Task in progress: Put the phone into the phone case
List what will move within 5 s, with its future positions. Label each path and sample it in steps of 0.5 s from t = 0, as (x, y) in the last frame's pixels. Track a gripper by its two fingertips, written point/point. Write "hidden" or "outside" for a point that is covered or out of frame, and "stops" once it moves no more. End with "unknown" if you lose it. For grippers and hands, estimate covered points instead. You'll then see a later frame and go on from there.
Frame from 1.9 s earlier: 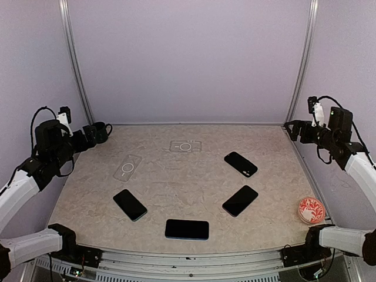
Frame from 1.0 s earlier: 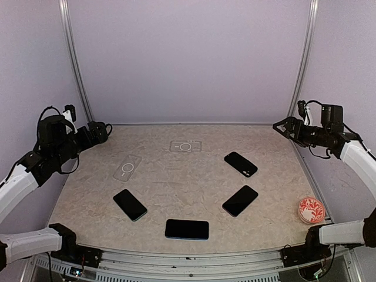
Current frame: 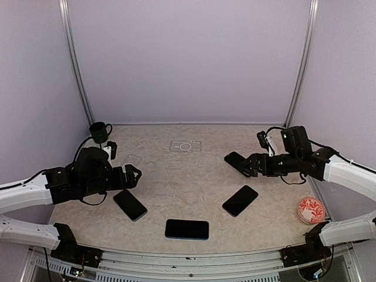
robot's left gripper: (119, 176)/(140, 173) (135, 197)/(157, 200) (142, 206)/(162, 211) (131, 195)/(154, 199) (106, 169)/(127, 162) (124, 158)/(140, 156) (115, 163)/(132, 165) (111, 158)/(124, 159) (114, 163)/(123, 164) (119, 164)/(123, 164) (121, 167)/(122, 167)
robot's right gripper: (239, 167)/(255, 169) (227, 193)/(243, 189) (217, 214)/(232, 207) (214, 210)/(230, 202) (213, 210)/(229, 202) (211, 206)/(227, 198) (212, 203)/(228, 195) stops

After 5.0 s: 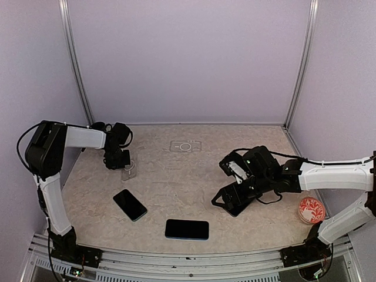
clear phone case with white ring: (129, 167) (134, 171) (147, 175) (150, 176) stops
robot's left gripper: (121, 167)/(122, 167) (125, 170)/(125, 170) (139, 175)/(140, 175) (143, 177)/(148, 174) (131, 160)/(151, 147) (125, 161)/(146, 153) (121, 158)/(141, 152) (112, 152)/(132, 144) (110, 151)/(128, 141) (110, 151)/(128, 141) (119, 166)/(137, 158)
robot's right gripper: (213, 202)/(229, 194) (213, 204)/(230, 195) (213, 205)/(229, 196) (209, 213)/(225, 200) (202, 235)/(211, 211) (195, 235)/(199, 208) (198, 238)/(201, 213) (199, 243)/(201, 219) (196, 243)/(197, 219) (193, 240)/(195, 220) (195, 238)/(196, 220)

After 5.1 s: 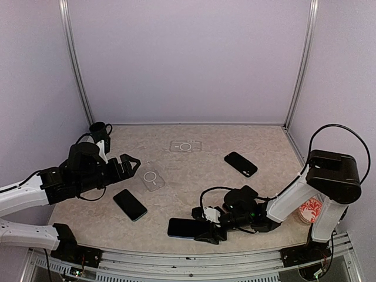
black phone with blue edge: (190, 229) (191, 218) (193, 206) (193, 203) (191, 204) (190, 202) (191, 202) (190, 201) (188, 185) (188, 172) (194, 167)
robot's left gripper: (121, 170)/(139, 162) (132, 186)/(151, 181) (146, 197)/(164, 192) (164, 191)/(176, 188) (174, 197)/(182, 194) (179, 201)/(184, 198) (182, 200)/(183, 200) (180, 200)/(181, 200) (174, 178)/(175, 178) (175, 171)/(176, 171) (182, 162)/(182, 162)
robot's right gripper: (195, 238)/(197, 220) (196, 228)/(200, 209) (197, 218)/(203, 199) (198, 216)/(204, 195) (197, 218)/(202, 197) (196, 216)/(202, 195) (196, 216)/(201, 195) (197, 203)/(210, 175) (208, 176)/(220, 159) (203, 167)/(205, 157) (201, 169)/(201, 162)

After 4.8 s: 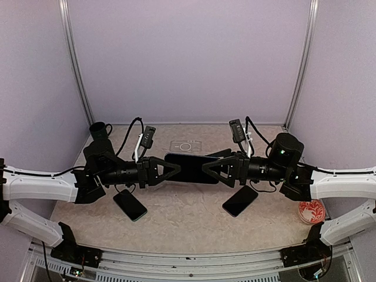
black phone with blue edge: (192, 169) (197, 165) (199, 165) (199, 166) (199, 166) (203, 168) (208, 171) (209, 173) (210, 176) stops
robot's left gripper: (180, 168)/(180, 168) (185, 162)/(185, 163) (185, 162)/(185, 163) (185, 163)/(185, 163) (184, 161)/(185, 163) (162, 147)/(167, 148) (138, 140)/(151, 133) (137, 145)/(151, 137) (141, 159)/(155, 152) (139, 163)/(154, 156) (139, 167)/(153, 160)
robot's right gripper: (203, 166)/(203, 159) (199, 170)/(199, 165) (201, 168)/(200, 164) (201, 166)/(201, 165) (201, 167)/(201, 166) (204, 168)/(204, 168) (211, 170)/(212, 169) (211, 173)/(211, 173) (210, 175)/(211, 174) stops

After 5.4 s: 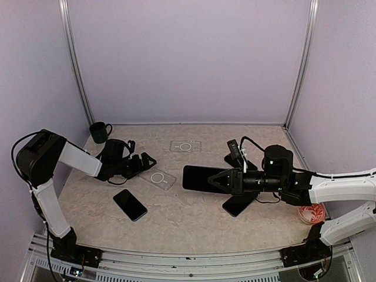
black phone with blue edge: (210, 180) (212, 180) (209, 180) (206, 180) (198, 180) (194, 181) (189, 180) (187, 180) (185, 182) stops
clear phone case with white ring: (157, 178) (167, 182) (174, 185) (180, 188) stops
robot's left gripper: (141, 170)/(155, 162) (150, 175)/(165, 169) (155, 180)/(169, 174) (161, 185)/(175, 179) (160, 181)/(174, 175) (161, 181)/(175, 174) (162, 183)/(175, 177) (162, 182)/(176, 176) (163, 183)/(177, 176) (163, 185)/(177, 178) (165, 186)/(178, 179)
robot's right gripper: (209, 179)/(210, 179) (210, 179)/(211, 179) (215, 180)/(215, 180) (204, 179)/(205, 180) (196, 178)/(196, 179) (193, 181)/(194, 181) (189, 180)/(190, 181) (186, 181)/(187, 181) (185, 181)/(186, 182) (184, 182)/(184, 183) (184, 184)/(184, 184)

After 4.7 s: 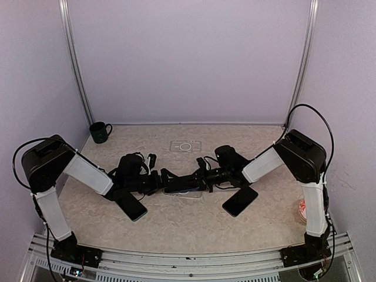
robot's left gripper: (164, 186)/(178, 179) (164, 186)/(178, 179) (164, 186)/(178, 179) (165, 187)/(179, 180) (168, 187)/(180, 180) (170, 186)/(181, 180) (173, 188)/(181, 183) stops

